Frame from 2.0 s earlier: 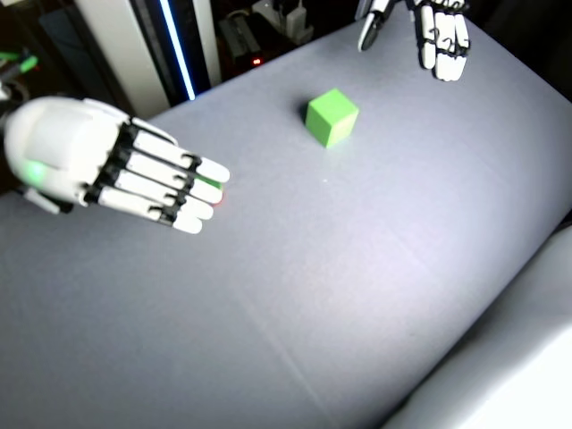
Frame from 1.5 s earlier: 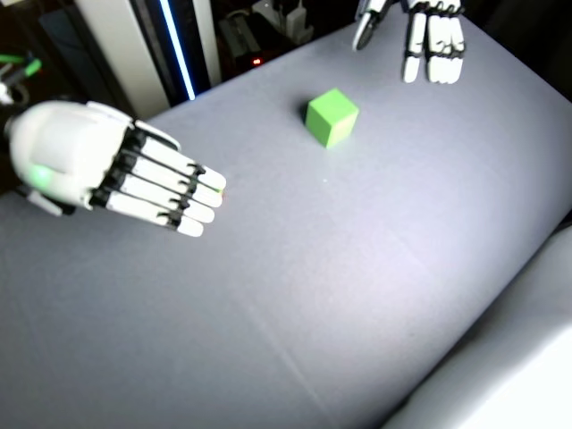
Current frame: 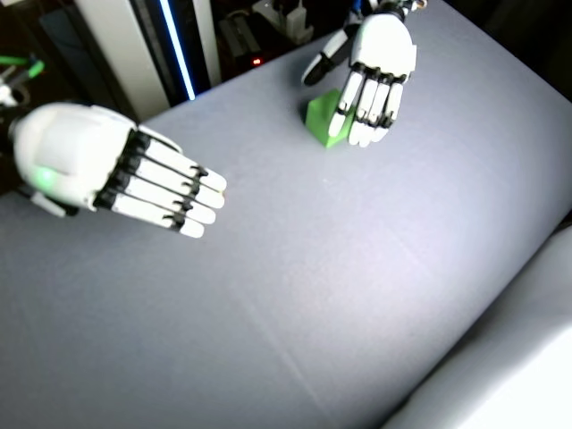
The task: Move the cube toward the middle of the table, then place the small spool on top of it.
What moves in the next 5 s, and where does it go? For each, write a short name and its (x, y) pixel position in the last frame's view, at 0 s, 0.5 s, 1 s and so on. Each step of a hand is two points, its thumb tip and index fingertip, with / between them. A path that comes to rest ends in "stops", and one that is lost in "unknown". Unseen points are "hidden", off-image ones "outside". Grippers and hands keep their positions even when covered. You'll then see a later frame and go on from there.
green cube: (332, 118) (333, 117) (343, 127) (359, 155) (346, 166) (333, 177) (331, 183) stops
left robot hand: (182, 155)/(224, 186) (181, 159)/(221, 187) (179, 168)/(220, 189) (179, 170)/(220, 190) (180, 171)/(221, 190) (182, 171)/(221, 190) (184, 166)/(227, 190) (187, 154)/(233, 188) (189, 152)/(232, 178) (194, 157)/(233, 169) (200, 165)/(234, 179)
right robot hand: (306, 83)/(333, 135) (321, 96)/(336, 135) (334, 105)/(346, 144) (350, 133)/(363, 172) (339, 144)/(350, 183) (327, 155)/(337, 194) (318, 159)/(336, 206) (314, 147)/(345, 201) (334, 109)/(374, 150) (358, 71)/(410, 97) (367, 57)/(425, 77)

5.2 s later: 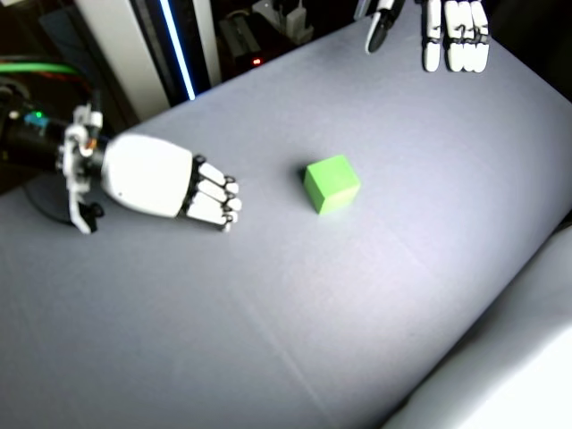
small rainbow-striped spool: hidden hidden hidden hidden (241, 206) (271, 197) (312, 181) (330, 170) (335, 172) (338, 173) (340, 174)
left robot hand: (202, 168)/(235, 183) (204, 173)/(230, 186) (202, 175)/(223, 186) (202, 176)/(222, 187) (224, 183)/(245, 192) (269, 175)/(294, 181) (312, 158)/(340, 163) (330, 149)/(359, 153) (336, 151)/(364, 157) (339, 153)/(367, 159) (341, 154)/(369, 160)

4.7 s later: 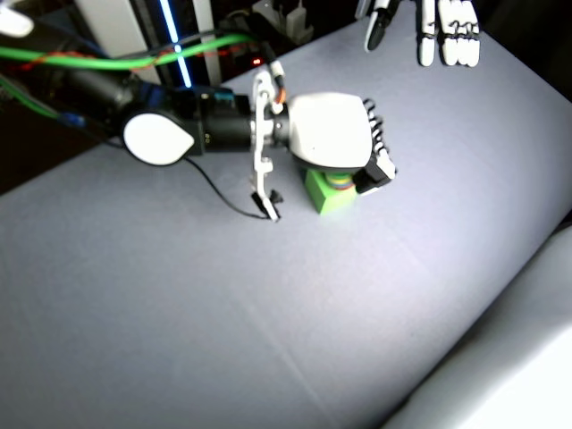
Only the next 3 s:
left robot hand: (341, 154)/(368, 159) (341, 155)/(369, 160) (342, 153)/(377, 160) (343, 149)/(394, 160) (344, 151)/(396, 162) (346, 154)/(398, 164) (347, 156)/(400, 166)

